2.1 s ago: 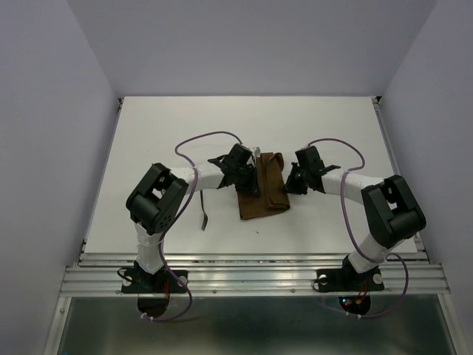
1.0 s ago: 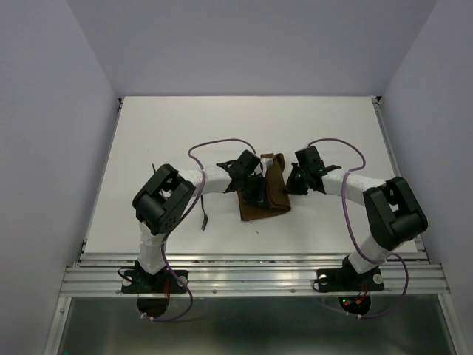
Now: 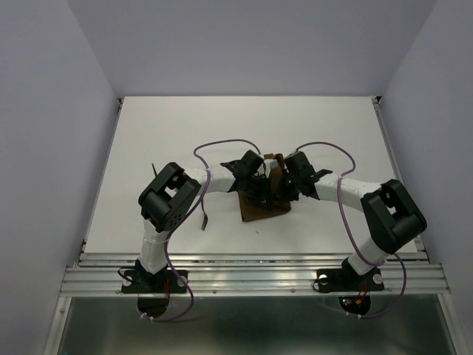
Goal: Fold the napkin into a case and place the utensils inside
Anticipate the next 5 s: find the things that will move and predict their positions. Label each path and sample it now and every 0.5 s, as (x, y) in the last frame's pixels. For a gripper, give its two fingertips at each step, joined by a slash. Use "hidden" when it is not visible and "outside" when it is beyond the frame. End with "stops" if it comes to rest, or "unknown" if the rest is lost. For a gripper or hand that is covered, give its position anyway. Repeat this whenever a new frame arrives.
robot's left gripper: (271, 208)/(271, 208) (271, 208)/(271, 208) (264, 194)/(264, 194) (269, 184)/(269, 184) stops
robot's right gripper: (274, 197)/(274, 197) (272, 198)/(272, 198) (270, 197)/(270, 197) (270, 197)/(270, 197) (278, 200)/(278, 200) (283, 206)/(283, 206) (283, 204)/(283, 204) (275, 169)/(275, 169) (275, 173)/(275, 173) (280, 177)/(280, 177) (281, 183)/(281, 183)

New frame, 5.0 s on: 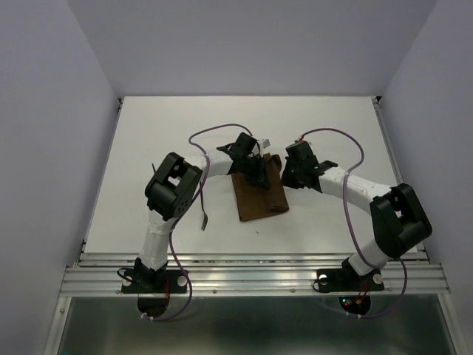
robot's left gripper: (269, 187)/(269, 187) (269, 187)/(269, 187) (267, 188)/(267, 188) (265, 181)/(269, 181) (255, 167)/(273, 169) (255, 166)/(269, 167) (258, 164)/(264, 164) (262, 163)/(262, 163) stops
robot's right gripper: (281, 183)/(281, 183) (276, 210)/(276, 210) (272, 207)/(272, 207) (275, 211)/(275, 211) (275, 211)/(275, 211) (275, 211)/(275, 211) (276, 212)/(276, 212) (279, 209)/(279, 209) (288, 168)/(289, 168) (279, 162)/(280, 162) (274, 164)/(275, 164)

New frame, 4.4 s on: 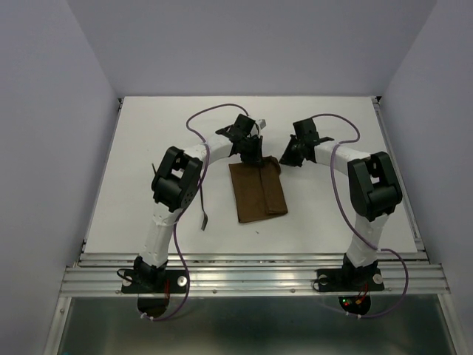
robot's right gripper: (281, 161)/(281, 162) (276, 163)/(276, 163) (270, 162)/(270, 162) (270, 158)/(270, 158) (270, 154)/(270, 154) (263, 155)/(263, 155) (262, 158)/(262, 158) (270, 151)/(270, 151) (271, 159)/(271, 159) (265, 161)/(265, 161) (264, 164)/(264, 164)

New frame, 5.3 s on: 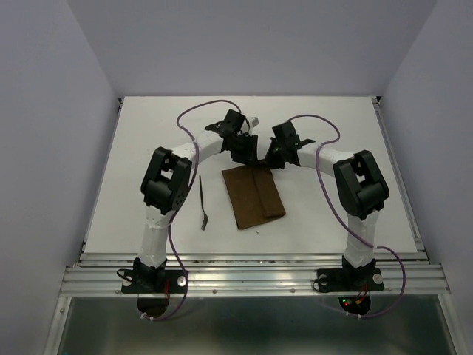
robot's right gripper: (263, 164)/(263, 164) (263, 164)/(263, 164) (263, 164)/(263, 164) (263, 164)/(263, 164) (263, 164)/(263, 164) (265, 151)/(266, 151) (265, 158)/(266, 159) (259, 160)/(260, 160) (258, 163)/(258, 164) stops

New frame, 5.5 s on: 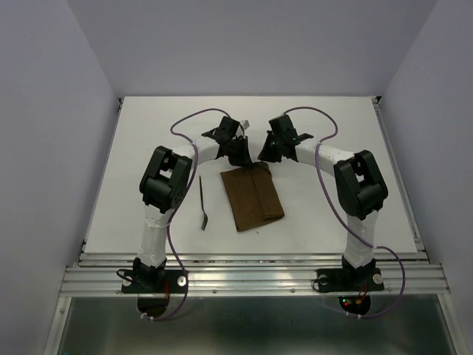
robot's right gripper: (259, 157)/(260, 158) (260, 157)/(261, 157) (258, 163)/(259, 163) (255, 165)/(255, 165) (254, 165)/(254, 165) (254, 165)/(254, 165) (254, 165)/(254, 165) (254, 165)/(254, 165) (255, 164)/(255, 164) (257, 154)/(258, 154) (258, 168)/(258, 168)

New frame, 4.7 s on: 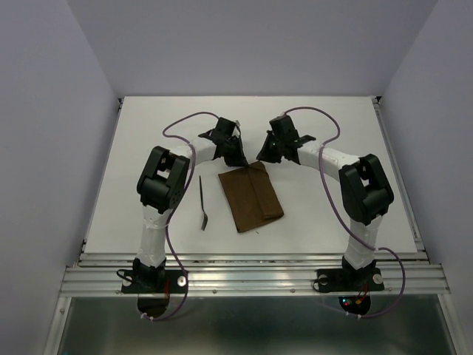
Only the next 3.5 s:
robot's left gripper: (247, 165)/(247, 165) (247, 165)/(247, 165) (246, 166)/(246, 166) (247, 167)/(247, 167) (254, 162)/(254, 162) (241, 155)/(241, 155) (240, 174)/(240, 174) (248, 165)/(248, 165)
robot's right gripper: (258, 157)/(258, 157) (258, 167)/(258, 167) (261, 159)/(261, 159) (258, 168)/(258, 168) (262, 169)/(262, 169) (263, 169)/(263, 170) stops

